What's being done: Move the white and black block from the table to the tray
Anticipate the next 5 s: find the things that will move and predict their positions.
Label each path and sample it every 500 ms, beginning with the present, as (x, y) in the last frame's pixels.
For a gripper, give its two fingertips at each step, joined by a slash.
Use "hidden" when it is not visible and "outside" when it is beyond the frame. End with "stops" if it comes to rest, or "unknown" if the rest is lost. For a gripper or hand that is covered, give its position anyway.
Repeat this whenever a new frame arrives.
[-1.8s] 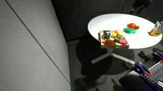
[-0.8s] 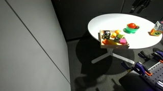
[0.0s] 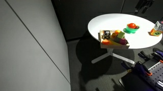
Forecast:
gripper: (143, 14)/(136, 15) (146, 16)/(139, 18) (146, 19)/(138, 21) (150, 22)/(142, 24) (155, 25)/(146, 26) (157, 26)/(148, 26) (157, 26)/(148, 26) (157, 26)/(148, 26) (160, 23)/(150, 24) outside/(153, 24) outside/(155, 24)

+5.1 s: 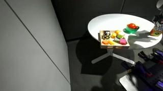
white and black patterned block: (159, 26) (159, 26) (159, 26) (158, 24) (155, 21) (150, 19) (145, 18) (142, 17) (140, 17) (138, 17) (131, 15)
gripper: outside/(155, 24) outside/(157, 24) outside/(159, 24) (160, 22)/(158, 23) (157, 18)/(155, 19) (149, 17)/(148, 17) (144, 16)/(143, 16) (144, 16)/(143, 16) (144, 16)/(143, 16) (140, 15)/(139, 15) (134, 13)/(133, 13)

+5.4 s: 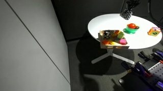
white and black patterned block: (126, 14) (124, 19) (123, 23) (121, 27) (121, 30) (121, 31) (121, 31) (119, 31) (115, 32) (114, 34) (112, 36)
gripper: (128, 12)/(127, 12) (122, 14)/(121, 14) (122, 20)/(121, 20) (123, 26)/(122, 26) (122, 29)/(122, 29) (122, 29)/(122, 30) (122, 29)/(122, 30) (121, 29)/(120, 29) (117, 30)/(116, 30) (115, 33)/(114, 33) (114, 33)/(112, 34)

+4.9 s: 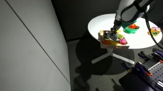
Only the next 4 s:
gripper: (114, 33)/(113, 34) (115, 31)/(110, 33) (117, 27)/(110, 29) (120, 26)/(113, 28) (124, 23)/(117, 25) (128, 20)/(121, 22) (131, 17)/(125, 19) (137, 14)/(131, 16) (141, 10)/(134, 13)

